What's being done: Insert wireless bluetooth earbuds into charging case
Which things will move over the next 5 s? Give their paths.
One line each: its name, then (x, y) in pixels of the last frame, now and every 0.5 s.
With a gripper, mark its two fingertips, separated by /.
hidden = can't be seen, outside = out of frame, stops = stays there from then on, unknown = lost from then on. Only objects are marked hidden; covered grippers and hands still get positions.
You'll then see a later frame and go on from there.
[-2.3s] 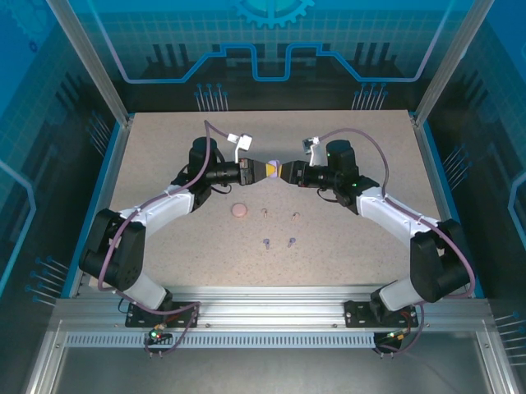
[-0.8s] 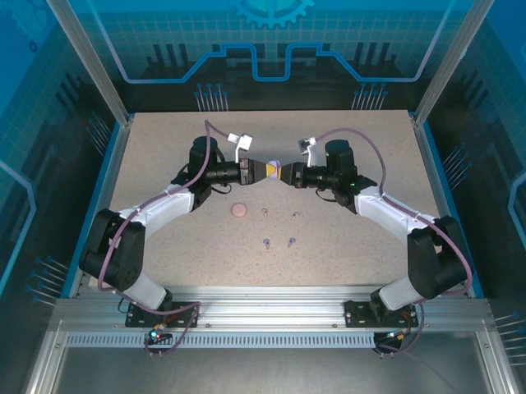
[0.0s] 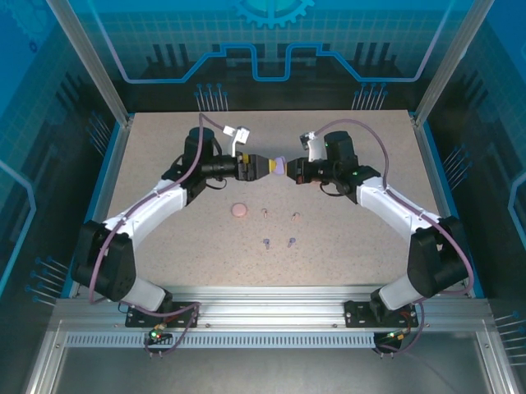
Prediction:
purple round charging case: (279, 166) (282, 165) (280, 171) (279, 169) (279, 167) (279, 167) (279, 166) (279, 165) (272, 166) (254, 160) (234, 145)
robot's left gripper: (262, 159)/(276, 163) (262, 158)/(275, 164) (269, 169)/(276, 172) (275, 167)/(279, 169) (277, 169)/(280, 170) (278, 169)/(280, 171) (278, 170)/(281, 171) (279, 170)/(281, 171) (274, 174)/(276, 175) (256, 163)/(258, 165) (234, 144)/(238, 146)
robot's right gripper: (287, 166)/(287, 166) (292, 162)/(292, 162) (288, 168)/(289, 168) (287, 166)/(287, 166) (286, 164)/(286, 164) (286, 164)/(286, 163) (286, 163)/(286, 163) (287, 163)/(287, 163) (299, 146)/(310, 144) (301, 159)/(315, 161) (275, 226)/(291, 225)

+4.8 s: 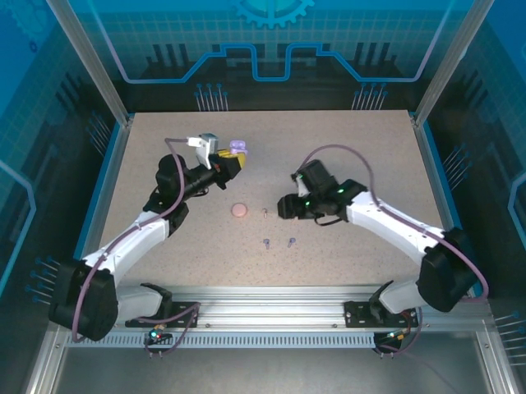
purple round charging case: (238, 149) (224, 138) (209, 129) stops
robot's left gripper: (239, 150)/(242, 152) (222, 136)/(226, 137) (209, 129)/(214, 131) stops
robot's right gripper: (284, 207)/(299, 208) (266, 232)/(280, 231) (266, 237)/(278, 236) (265, 236)/(276, 236) (266, 238)/(274, 239) (268, 240)/(274, 239) (262, 240)/(274, 237) (264, 238)/(275, 240) stops

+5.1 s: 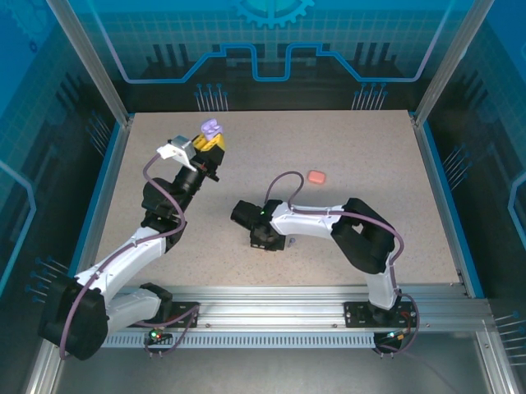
purple round charging case: (212, 130) (225, 141) (239, 151) (250, 157) (258, 155) (261, 154) (262, 154) (262, 153) (261, 152) (261, 150) (252, 150)
robot's left gripper: (212, 131)/(217, 132) (220, 135)/(224, 137) (237, 150)/(240, 154) (256, 160)/(259, 164) (262, 156)/(265, 160) (263, 153)/(266, 158) (263, 153)/(267, 158) (263, 154)/(267, 158) (262, 152)/(266, 156) (260, 150)/(264, 154) (252, 150)/(256, 154)
robot's right gripper: (268, 239)/(271, 240) (277, 210)/(281, 210) (296, 147)/(301, 147) (272, 131)/(276, 130) (266, 141)/(270, 139) (266, 143)/(269, 142) (267, 144)/(269, 142) (265, 147)/(267, 145) (268, 143)/(283, 136) (311, 140)/(329, 145) (298, 208)/(313, 216)

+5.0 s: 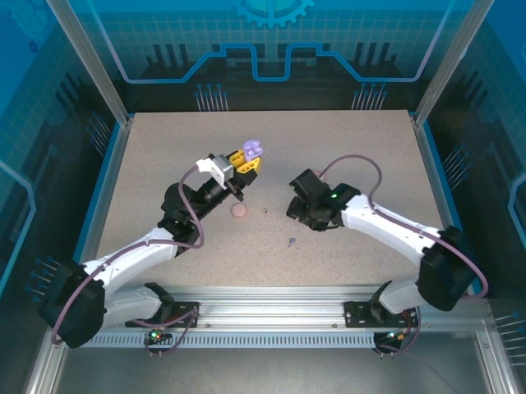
robot's right gripper: (297, 209)/(312, 217) (290, 231)/(300, 237) (291, 233)/(299, 239) (290, 234)/(298, 239) (292, 234)/(296, 237) (296, 222)/(300, 224) (309, 163)/(313, 166) (297, 111)/(301, 113) (273, 124)/(276, 126) (269, 130)/(272, 132) (265, 135)/(268, 136)

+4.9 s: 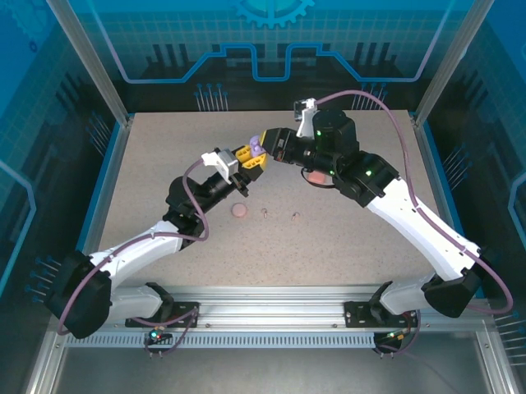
purple round charging case: (259, 146) (259, 146) (261, 147) (268, 152) (273, 154) (277, 154) (285, 155) hidden hidden (284, 172) (284, 172)
purple earbud: (256, 149) (257, 149) (259, 149) (266, 154) (270, 156) hidden hidden hidden hidden hidden hidden
purple earbud: hidden hidden (267, 147) (274, 152) (279, 154) hidden hidden hidden hidden hidden hidden
robot's left gripper: (259, 146)/(263, 150) (259, 145)/(263, 149) (260, 146)/(264, 150) (269, 154)/(272, 158) (274, 155)/(277, 159) (276, 151)/(279, 155) (288, 157)/(291, 158) (293, 168)/(296, 167) (285, 172)/(296, 164) (260, 169)/(280, 157) (233, 155)/(259, 146)
robot's right gripper: (266, 133)/(269, 134) (263, 132)/(276, 138) (291, 110)/(299, 114) (268, 118)/(268, 118) (272, 135)/(273, 135) (300, 142)/(309, 146) (316, 182)/(335, 192) (326, 189)/(345, 199) (329, 191)/(348, 201) (331, 192)/(353, 202) (328, 193)/(358, 202)

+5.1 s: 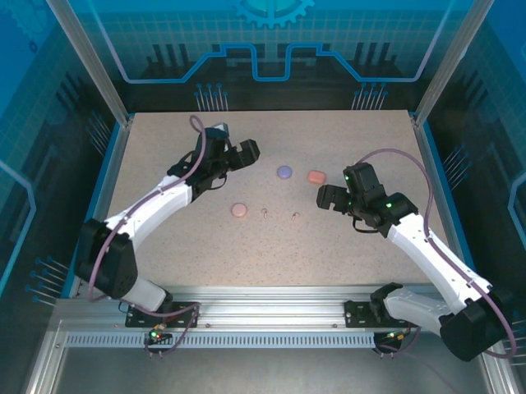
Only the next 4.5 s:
robot's left gripper: (226, 155)/(252, 147) (198, 150)/(225, 141) (185, 154)/(213, 143) (185, 178)/(210, 164) (184, 193)/(204, 175) (175, 209)/(190, 185) (176, 213)/(189, 188) stops
robot's right gripper: (328, 192)/(358, 200) (320, 183)/(350, 190) (280, 173)/(310, 174) (253, 174)/(283, 173) (235, 193)/(262, 193) (232, 205)/(257, 207) (229, 204)/(249, 207) (229, 205)/(248, 208) (229, 206)/(247, 207) (231, 205)/(243, 206)

